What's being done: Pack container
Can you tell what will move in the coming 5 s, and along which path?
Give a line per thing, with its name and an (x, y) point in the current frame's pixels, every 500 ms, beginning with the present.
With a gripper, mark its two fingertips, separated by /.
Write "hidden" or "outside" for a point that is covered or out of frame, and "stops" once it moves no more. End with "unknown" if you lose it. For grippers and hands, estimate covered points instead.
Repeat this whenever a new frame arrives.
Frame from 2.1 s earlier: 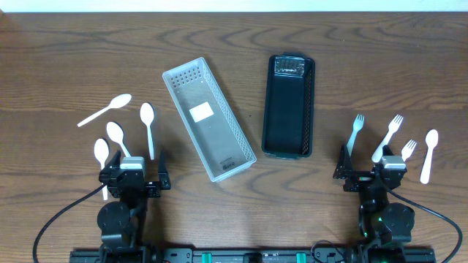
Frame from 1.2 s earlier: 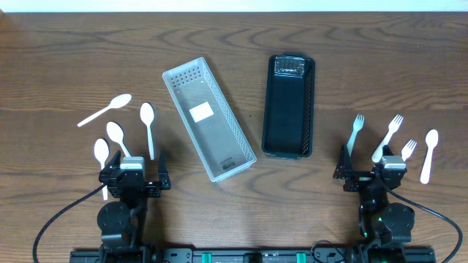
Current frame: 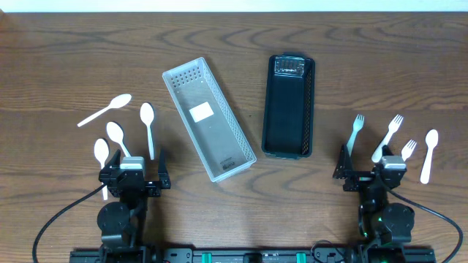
clear perforated plastic basket: (209, 119) (209, 119) (209, 119) (209, 119) (209, 119) (209, 119) (212, 118) (216, 116) (220, 115) (224, 113) (228, 111)
dark green plastic basket: (289, 106) (289, 106) (289, 106) (289, 106) (289, 106) (289, 106) (289, 108) (289, 111) (289, 114) (289, 118) (289, 122)
robot's left gripper: (120, 151)/(160, 152) (137, 145)/(171, 147) (126, 94)/(165, 91) (131, 102)/(171, 100) (146, 100)/(147, 100) (157, 101)/(157, 100) (169, 107)/(170, 107) (177, 105)/(177, 104) (202, 102)/(202, 102) (205, 103)/(206, 103) (205, 105)/(205, 105)
robot's right gripper: (344, 146)/(383, 147) (339, 144)/(372, 138) (347, 113)/(389, 106) (331, 99)/(362, 98) (323, 100)/(323, 100) (295, 125)/(295, 125) (292, 135)/(292, 135) (294, 151)/(294, 151) (292, 169)/(292, 169) (285, 161)/(285, 161) (342, 94)/(342, 94)

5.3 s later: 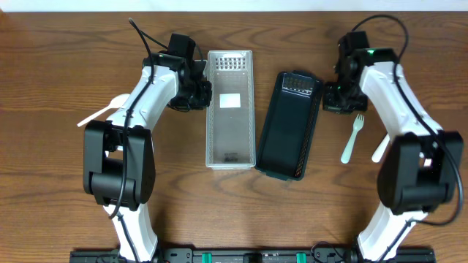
dark green plastic basket: (290, 125) (286, 123) (282, 122) stops
light teal plastic fork: (352, 138) (352, 138) (352, 138) (352, 138) (352, 138) (352, 138) (352, 138) (352, 138) (351, 138) (344, 133) (311, 104)
robot's left gripper: (205, 105)/(205, 105) (205, 105)/(205, 105) (204, 108)/(205, 108) (207, 111)/(208, 111) (199, 116)/(200, 116) (133, 80)/(173, 80) (126, 83)/(169, 83) stops
robot's right gripper: (335, 111)/(335, 111) (314, 105)/(314, 105) (306, 93)/(307, 93) (301, 92)/(302, 92) (304, 95)/(318, 96) (346, 88)/(380, 103) (336, 119)/(366, 132) (339, 117)/(368, 128) (353, 123)/(359, 125) (355, 118)/(362, 120) (296, 83)/(304, 83)

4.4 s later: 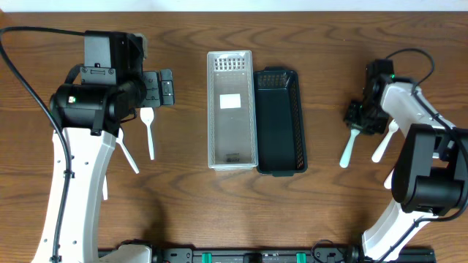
light teal plastic fork: (351, 142) (317, 99) (284, 124) (279, 130) stops
white plastic spoon: (148, 129) (148, 129) (148, 129) (148, 129) (148, 129) (148, 129) (149, 129) (150, 131) (179, 112) (218, 120) (231, 135)
robot's left gripper: (126, 83)/(169, 83) (126, 85)/(169, 84) (127, 90)/(169, 90) (112, 93)/(156, 90) (116, 110)/(152, 102) (135, 127)/(166, 119) (140, 133)/(165, 126) (150, 131)/(151, 130) (163, 98)/(163, 98) (232, 112)/(233, 112) (204, 111)/(228, 116)
robot's right gripper: (353, 128)/(360, 130) (311, 77)/(319, 77) (274, 105)/(284, 104) (284, 85)/(309, 83) (325, 72)/(360, 72) (333, 71)/(369, 72) (340, 70)/(377, 72) stops

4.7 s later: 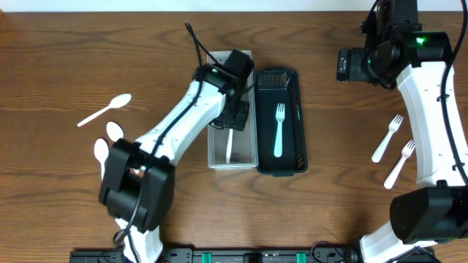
robot's left gripper: (224, 121)/(240, 125) (151, 72)/(192, 78) (77, 84)/(117, 95) (78, 84)/(111, 100) (83, 82)/(111, 98) (95, 97)/(120, 112) (102, 103)/(125, 117) (98, 107)/(122, 121) (101, 110)/(117, 119) (107, 113)/(112, 116) (109, 114)/(110, 114)
robot's right gripper: (339, 70)/(375, 72) (338, 70)/(374, 72) (338, 70)/(374, 73) (338, 77)/(374, 79) (338, 86)/(375, 88) (338, 87)/(375, 89) (338, 89)/(375, 92) (339, 91)/(375, 94) stops

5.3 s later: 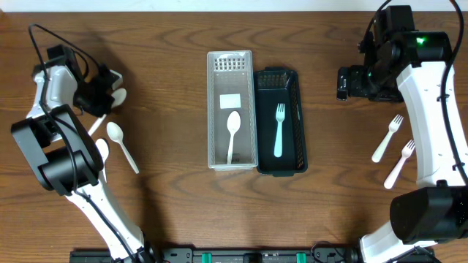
white plastic spoon: (107, 111) (151, 111) (194, 111) (238, 111) (239, 124) (241, 131) stops
robot's left gripper: (107, 110)/(108, 111) (116, 68)/(117, 69) (226, 89)/(227, 89) (237, 110)/(238, 110) (204, 110)/(239, 108) (76, 122)/(119, 99) (109, 157)/(140, 136) (122, 151)/(148, 130) (123, 153)/(146, 132) (121, 156)/(142, 140) (125, 146)/(133, 140)

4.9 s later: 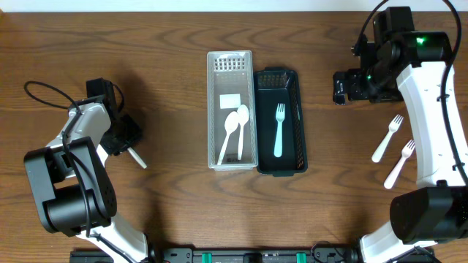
white plastic spoon: (126, 145) (129, 142) (154, 128) (207, 114) (221, 133) stops
white plastic spoon: (102, 167) (102, 167) (102, 167) (102, 167) (102, 167) (102, 167) (102, 167) (102, 167) (105, 166) (107, 165) (130, 141)
robot's left gripper: (124, 148)/(135, 140) (129, 143)/(129, 142) (141, 130)/(142, 130) (226, 114)/(227, 114) (209, 120)/(230, 123) (89, 120)/(136, 110) (76, 167)/(114, 153) (89, 172)/(122, 160) (92, 174)/(119, 164) (108, 166)/(109, 166) (115, 163)/(115, 163)

